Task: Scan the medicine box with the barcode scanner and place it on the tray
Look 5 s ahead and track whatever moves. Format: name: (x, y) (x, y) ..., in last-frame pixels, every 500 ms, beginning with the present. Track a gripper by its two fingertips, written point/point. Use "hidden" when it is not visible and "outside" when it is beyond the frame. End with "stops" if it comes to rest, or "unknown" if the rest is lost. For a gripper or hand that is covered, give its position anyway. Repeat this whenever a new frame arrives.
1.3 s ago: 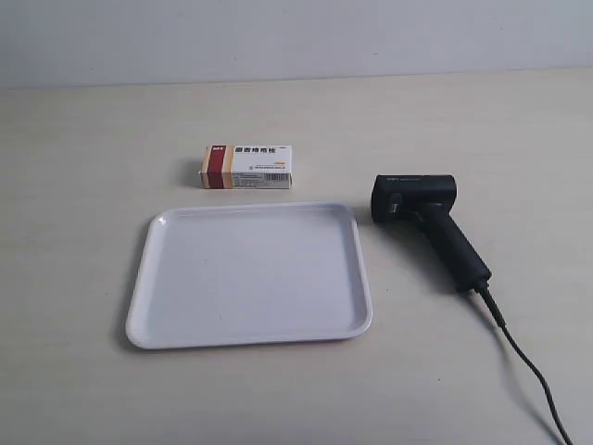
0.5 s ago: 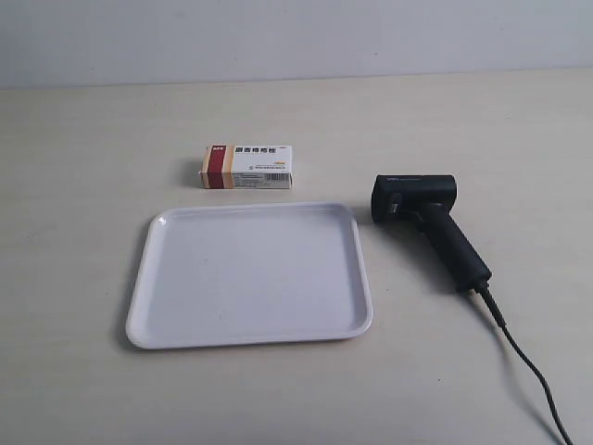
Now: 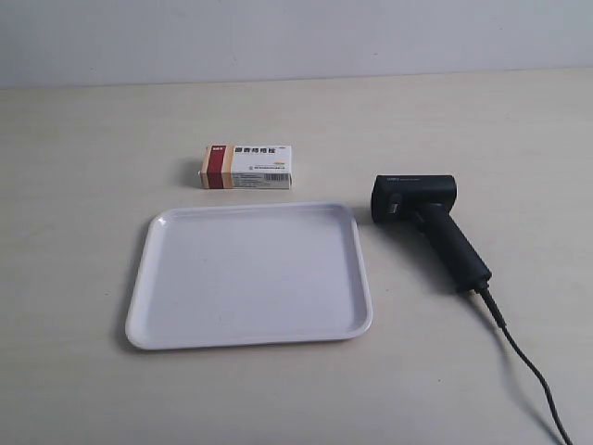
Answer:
white and red medicine box: (246, 167) (246, 167) (246, 167) (246, 167) (246, 167) (249, 168) (247, 175) (234, 190) (222, 204) (215, 212) (216, 212)
black barcode scanner: (433, 226) (433, 226) (433, 226) (433, 226) (433, 226) (433, 226) (435, 223) (442, 215) (448, 206) (460, 196) (461, 206)
robot's left gripper: outside outside (156, 142)/(156, 143) (161, 99)/(201, 126) (213, 118)/(237, 162) (240, 148)/(253, 192) (248, 131)/(241, 165) (216, 181)/(211, 226) (212, 186)/(209, 230) (211, 198)/(210, 240) (211, 197)/(211, 238)
robot's right gripper: outside outside outside (586, 153)/(587, 153) (581, 156)/(581, 156) (582, 151)/(582, 151) (485, 168)/(494, 167) (396, 214)/(463, 198) (404, 230)/(445, 210) (435, 192)/(478, 163) (432, 211)/(473, 182)

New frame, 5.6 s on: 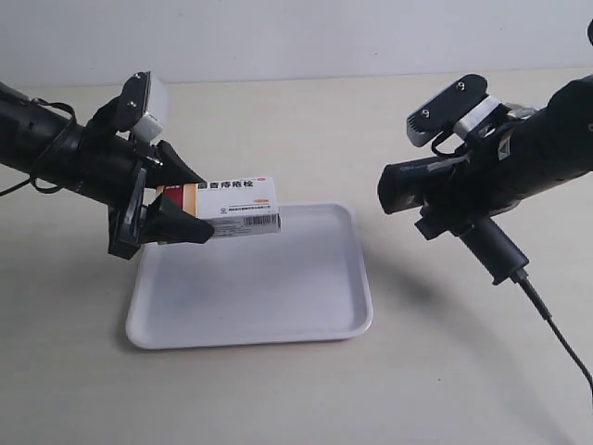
white and red medicine box: (219, 210) (232, 231) (242, 238) stops
black barcode scanner: (454, 212) (450, 227) stops
robot's left gripper: (213, 195)/(214, 236) (220, 224)/(232, 255) (236, 230)/(245, 294) (221, 157)/(246, 221) (203, 199)/(204, 201) outside outside outside stops
robot's right gripper: (427, 216)/(466, 186) (424, 231)/(466, 216) (421, 230)/(469, 215) (437, 130)/(511, 114) outside (573, 34)/(574, 34) stops

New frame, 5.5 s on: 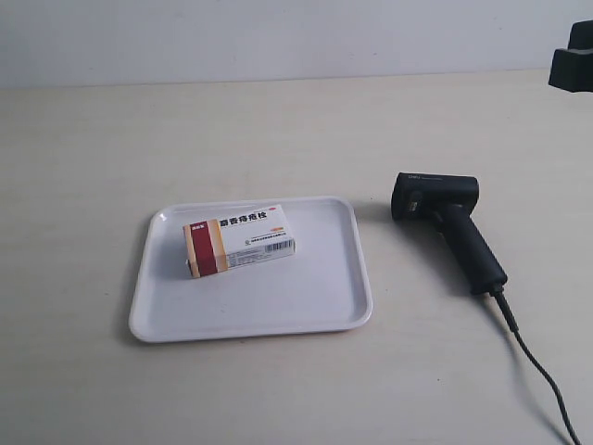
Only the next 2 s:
robot's right gripper: (573, 37)/(573, 37) (573, 63)/(574, 63) outside outside outside

